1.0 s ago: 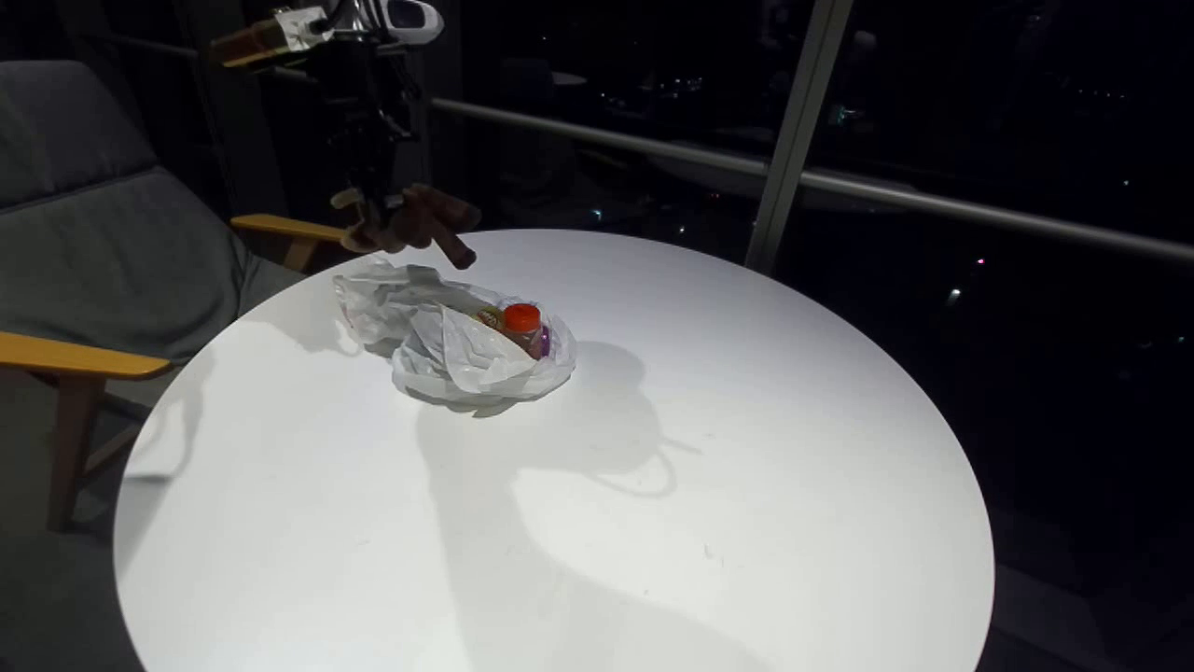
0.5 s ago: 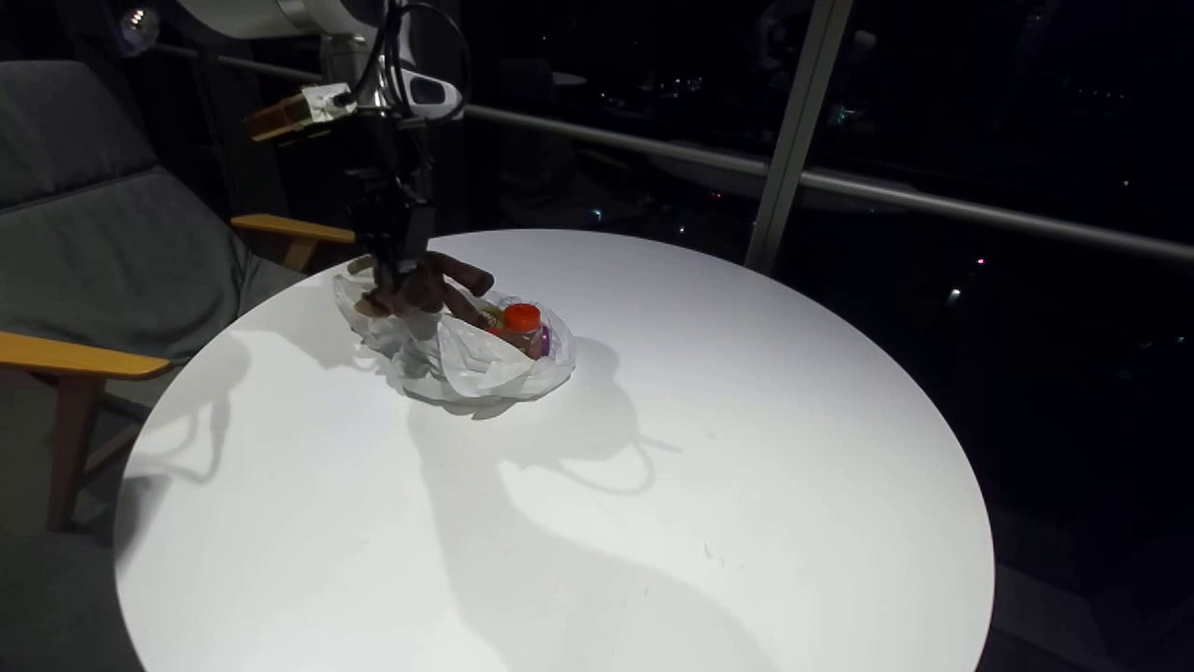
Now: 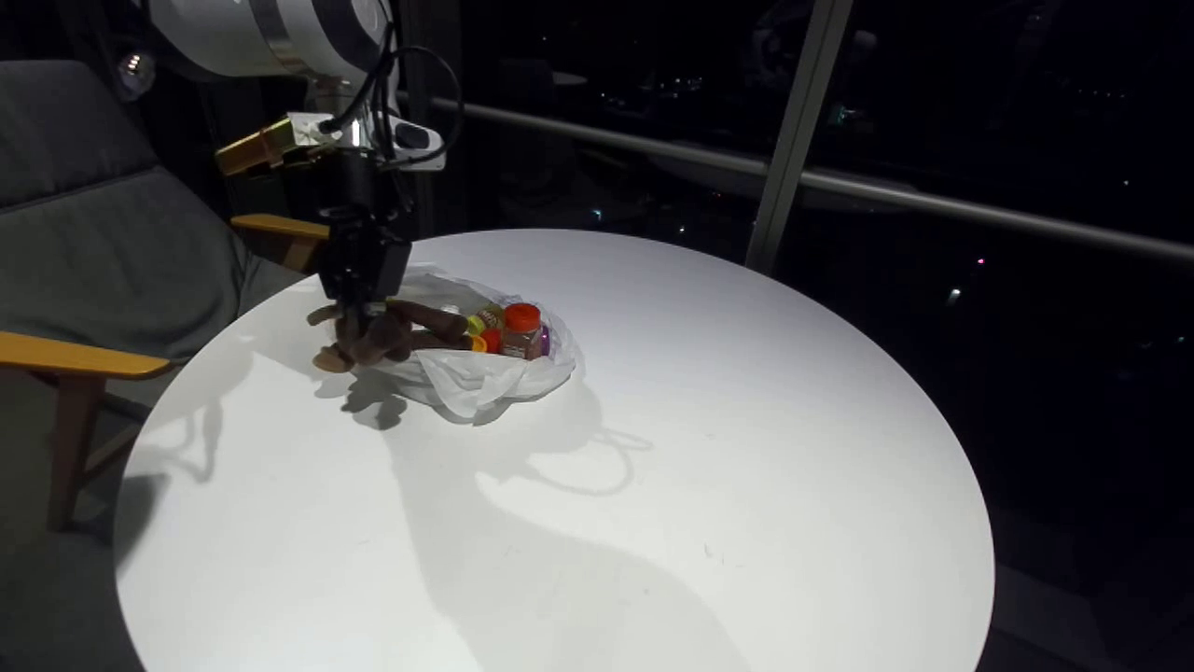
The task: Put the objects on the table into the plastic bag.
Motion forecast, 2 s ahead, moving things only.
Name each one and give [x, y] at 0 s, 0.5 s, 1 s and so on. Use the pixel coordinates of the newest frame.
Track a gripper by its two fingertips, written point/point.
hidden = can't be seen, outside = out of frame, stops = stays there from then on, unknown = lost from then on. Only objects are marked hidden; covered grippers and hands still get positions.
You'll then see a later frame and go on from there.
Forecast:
brown plush toy: [382, 332] [410, 304] [438, 294] [442, 309] [441, 305]
gripper: [373, 339]/[360, 340] [401, 305]/[391, 306] [435, 309]/[424, 311] [440, 307]/[415, 310] [493, 188]/[449, 195]

